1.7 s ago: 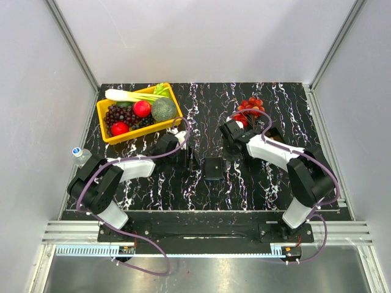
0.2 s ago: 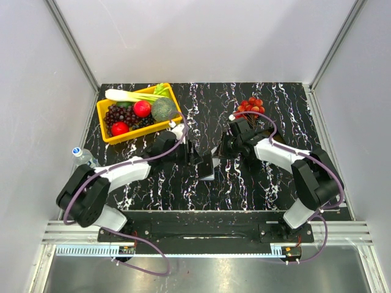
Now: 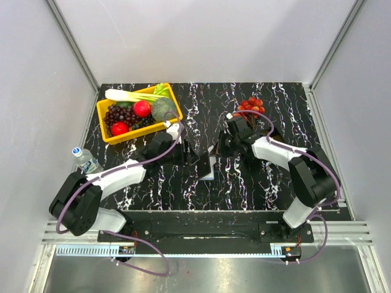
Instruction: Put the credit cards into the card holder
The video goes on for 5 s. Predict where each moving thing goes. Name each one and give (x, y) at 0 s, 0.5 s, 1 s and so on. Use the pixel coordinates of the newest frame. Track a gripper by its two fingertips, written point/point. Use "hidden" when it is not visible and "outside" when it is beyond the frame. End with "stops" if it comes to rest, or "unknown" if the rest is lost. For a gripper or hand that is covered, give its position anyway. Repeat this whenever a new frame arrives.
black card holder with clear sleeves: (206, 167) (197, 172) (191, 174) (191, 173) (190, 173) (189, 176) (185, 180) (183, 181) (185, 177) (185, 174) (186, 173)
silver credit card with black stripe: (212, 151) (201, 154) (192, 156) (188, 156) (185, 159) (183, 162) (181, 166) (180, 167) (187, 160) (199, 158) (202, 159)
left gripper: (200, 159)/(193, 164) (192, 159)/(186, 164) (187, 159)/(180, 165) (181, 161)/(175, 167) (177, 162)/(170, 169) (174, 166)/(167, 174) (175, 173)/(168, 179) (170, 181)/(163, 186) (169, 178)/(165, 181) (170, 176)/(166, 179) (171, 175)/(167, 178)
right gripper: (213, 153)/(216, 155) (202, 155)/(204, 158) (194, 157)/(197, 159) (190, 158)/(192, 160) (186, 160)/(189, 163) (184, 163)/(187, 166) (183, 169)/(186, 171) (182, 169)/(185, 171) (188, 162)/(190, 164) (200, 159)/(202, 162) (203, 161)/(206, 163)

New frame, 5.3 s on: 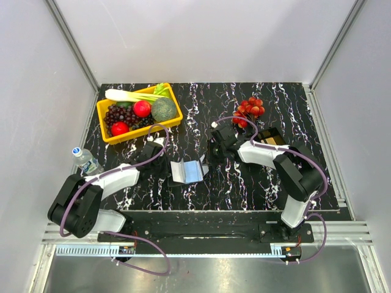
silver credit card with black stripe: (203, 160) (203, 160) (203, 158) (203, 159) (203, 159) (202, 160) (199, 162) (190, 162) stops
right gripper: (204, 162)/(206, 164) (204, 162)/(206, 164) (204, 160)/(206, 162) (204, 161)/(206, 163) (203, 161)/(206, 164) (203, 162)/(205, 165) (198, 165)/(200, 167) (189, 164)/(192, 166) stops

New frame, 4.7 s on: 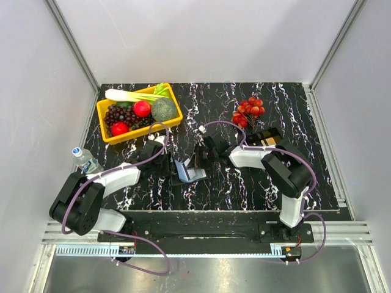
silver credit card with black stripe: (189, 164) (189, 164) (189, 165) (192, 164) (196, 163) (198, 164) (199, 165) (200, 164) (198, 165) (196, 165) (195, 164)
right gripper: (188, 166)/(191, 168) (188, 166)/(191, 168) (188, 166)/(190, 168) (191, 165)/(193, 168) (195, 165)/(197, 167) (197, 165)/(199, 167) (197, 165)/(199, 168) (198, 164)/(200, 167) (195, 167)/(198, 169) stops

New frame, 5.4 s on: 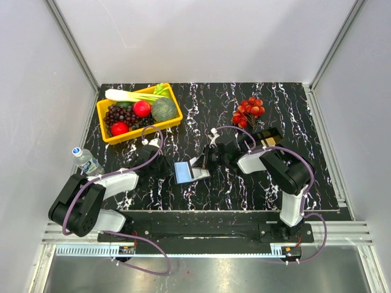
silver credit card with black stripe: (194, 164) (195, 165) (192, 167) (192, 168) (194, 170) (191, 171) (188, 172) stops
right gripper: (192, 165)/(195, 168) (192, 167)/(195, 170) (189, 167)/(192, 170) (190, 168)/(195, 171) (192, 169)/(201, 172) (193, 170)/(197, 172) (189, 170)/(193, 172) (190, 170)/(196, 173) (197, 165)/(204, 168) (212, 153)/(219, 158) (227, 141)/(233, 147)

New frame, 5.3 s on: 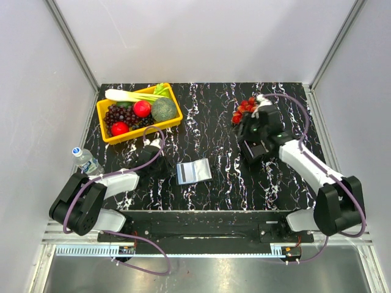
left gripper: (176, 173)/(172, 176) (177, 173)/(173, 176) (177, 174)/(174, 177) (178, 174)/(174, 177) (178, 174)/(174, 177) (177, 173)/(173, 177) (180, 162)/(173, 168) (207, 146)/(199, 150) (226, 142)/(219, 145) (236, 148)/(230, 150) (240, 151)/(235, 154)
right gripper: (238, 132)/(243, 140) (244, 139)/(249, 144) (250, 146)/(255, 148) (248, 146)/(253, 148) (246, 145)/(252, 148) (248, 144)/(254, 147) (251, 141)/(257, 144) (252, 140)/(259, 143) (252, 141)/(260, 144) (250, 145)/(258, 147) (248, 146)/(256, 148)

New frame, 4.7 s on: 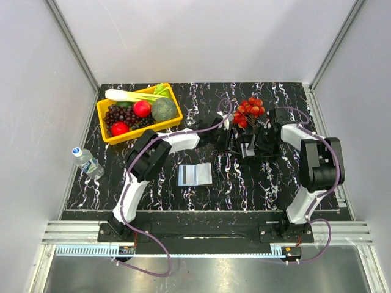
left gripper: (240, 150)/(236, 153) (239, 151)/(235, 154) (238, 152)/(234, 156) (239, 155)/(234, 158) (239, 158)/(235, 160) stops
right gripper: (249, 146)/(257, 148) (248, 145)/(255, 148) (246, 144)/(252, 147) (244, 145)/(251, 148) (243, 146)/(250, 149) (242, 146)/(249, 149) (241, 146)/(248, 149) (241, 146)/(247, 149) stops

